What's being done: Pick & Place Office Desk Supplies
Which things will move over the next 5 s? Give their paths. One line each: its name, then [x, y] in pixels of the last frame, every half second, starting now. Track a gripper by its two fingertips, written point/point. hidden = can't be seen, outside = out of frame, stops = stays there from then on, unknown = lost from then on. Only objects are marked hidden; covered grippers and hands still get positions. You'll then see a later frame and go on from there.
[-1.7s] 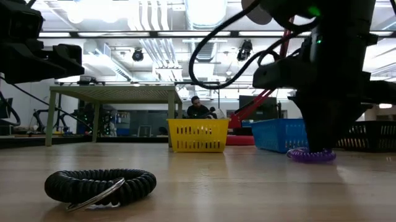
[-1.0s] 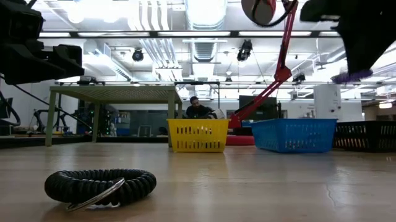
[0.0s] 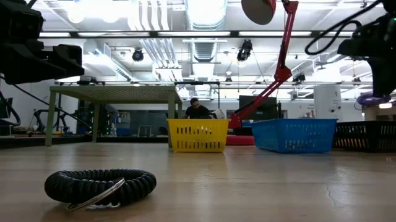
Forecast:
purple coil keychain: [373, 99] [365, 97] [361, 96] hidden hidden hidden hidden hidden hidden hidden hidden
robot's right gripper: [379, 98]/[382, 98] [372, 97]/[375, 97] [361, 95]/[362, 95] [354, 114]/[355, 113] [356, 136]/[358, 136] [352, 135]/[359, 135] [342, 126]/[349, 125] [322, 96]/[329, 99] [385, 99]/[395, 105] outside outside

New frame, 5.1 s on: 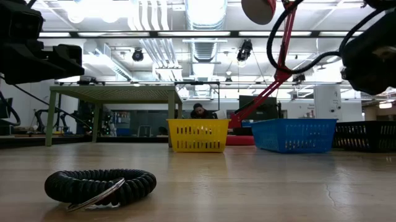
robot's right gripper: outside outside outside outside outside outside outside outside outside [373, 85]/[377, 86] [374, 102]/[377, 102]

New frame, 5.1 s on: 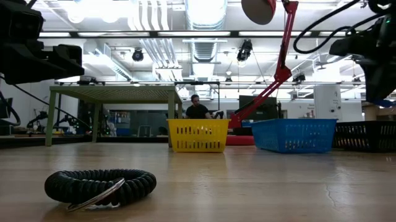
small blue item: [382, 103] [368, 104] [359, 112] hidden hidden hidden hidden hidden hidden hidden hidden
robot's right gripper: [372, 103]/[375, 103] [356, 104]/[359, 104] [344, 111]/[347, 111] [356, 129]/[359, 129] [352, 132]/[354, 132] [346, 131]/[356, 132] [344, 130]/[354, 131] [299, 82]/[308, 88] [250, 55]/[258, 67] [204, 49]/[217, 62] [144, 70]/[168, 85]

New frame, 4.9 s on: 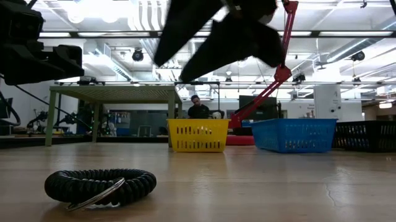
black coil keychain: [100, 187] [100, 187] [100, 187] [118, 185] [132, 184] [121, 155] [75, 39] hidden hidden [313, 10] [340, 72]
robot's right gripper: [161, 64]/[183, 78] [122, 111]/[154, 118] [107, 138]/[147, 142] [134, 178]/[166, 172] [153, 182]/[162, 180] [148, 173]/[153, 172] [103, 36]/[111, 41] outside outside [313, 16]/[314, 17] [352, 77]/[355, 77]

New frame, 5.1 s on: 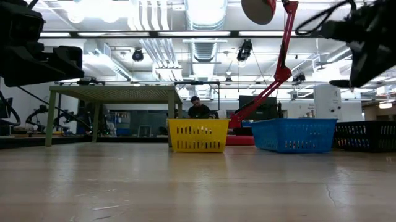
black coil keychain: [345, 84] [355, 105] hidden hidden hidden hidden hidden hidden hidden hidden hidden
robot's right gripper: [353, 86]/[355, 86] [364, 111]/[367, 111] [384, 132]/[387, 133] [383, 135]/[386, 135] [374, 133]/[389, 133] [370, 111]/[383, 111] [301, 53]/[309, 57] outside outside [161, 7]/[163, 11] [240, 24]/[239, 26]

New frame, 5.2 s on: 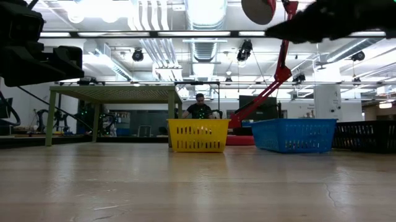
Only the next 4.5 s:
robot's right gripper: [264, 31]/[262, 33] [294, 34]/[291, 36] [286, 52]/[288, 55] [315, 82]/[319, 84] [326, 99]/[332, 100] [327, 112]/[334, 113] [325, 126]/[335, 126] [319, 116]/[329, 117] [324, 122]/[333, 122] [326, 133]/[335, 132]

